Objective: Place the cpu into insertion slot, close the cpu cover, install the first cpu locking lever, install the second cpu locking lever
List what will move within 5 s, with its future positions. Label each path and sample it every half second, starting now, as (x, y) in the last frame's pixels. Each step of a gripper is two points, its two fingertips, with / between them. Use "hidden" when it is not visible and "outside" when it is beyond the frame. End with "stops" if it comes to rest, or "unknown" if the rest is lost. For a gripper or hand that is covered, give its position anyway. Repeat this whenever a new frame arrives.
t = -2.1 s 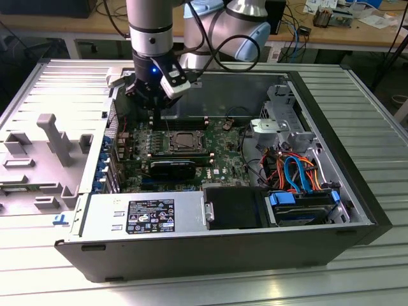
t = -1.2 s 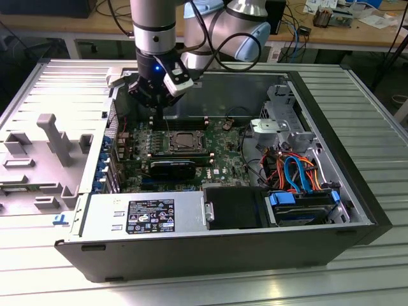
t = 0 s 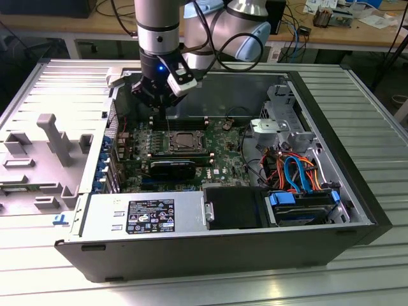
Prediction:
first metal CPU locking lever: (168, 123) (168, 123) (168, 123) (168, 123) (169, 123) (169, 123) (169, 123) (169, 123) (169, 123) (174, 124) (180, 125)

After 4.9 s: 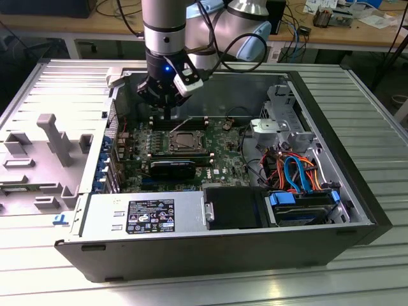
gripper: (168, 119)/(167, 119) (168, 120)/(168, 120) (168, 122)/(168, 122) (170, 124)/(170, 124) (179, 129)/(179, 129) (181, 130)/(181, 130) (183, 130)/(183, 130) (186, 130)/(185, 130) stops

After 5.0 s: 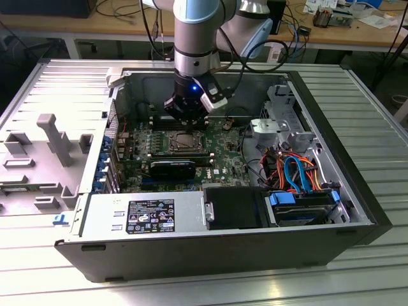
gripper: (189, 131)/(189, 131) (190, 131)/(190, 131) (191, 131)/(191, 131) (193, 131)/(193, 131) (194, 131)/(193, 132) (194, 130)/(194, 130) (194, 129)/(194, 129) (195, 134)/(194, 134) stops

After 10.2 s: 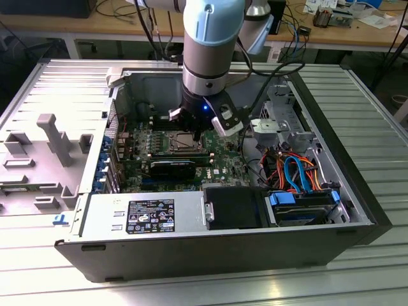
gripper: (197, 138)/(196, 138) (197, 138)/(196, 138) (197, 139)/(197, 139) (197, 139)/(197, 139) (195, 141)/(195, 141) (192, 144)/(192, 144) (191, 145)/(191, 145) stops

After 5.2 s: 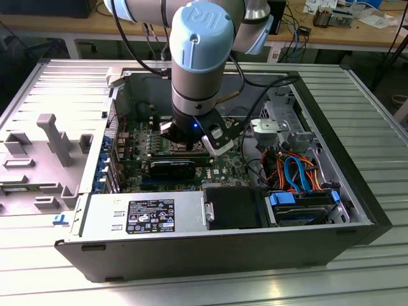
gripper: (189, 147)/(189, 147) (189, 147)/(189, 147) (188, 148)/(188, 148) (188, 149)/(187, 149) (187, 150)/(186, 150) (181, 150)/(181, 150) (176, 150)/(176, 150) (172, 150)/(172, 150) (171, 151)/(170, 151) (168, 151)/(168, 151) (167, 152)/(167, 152)

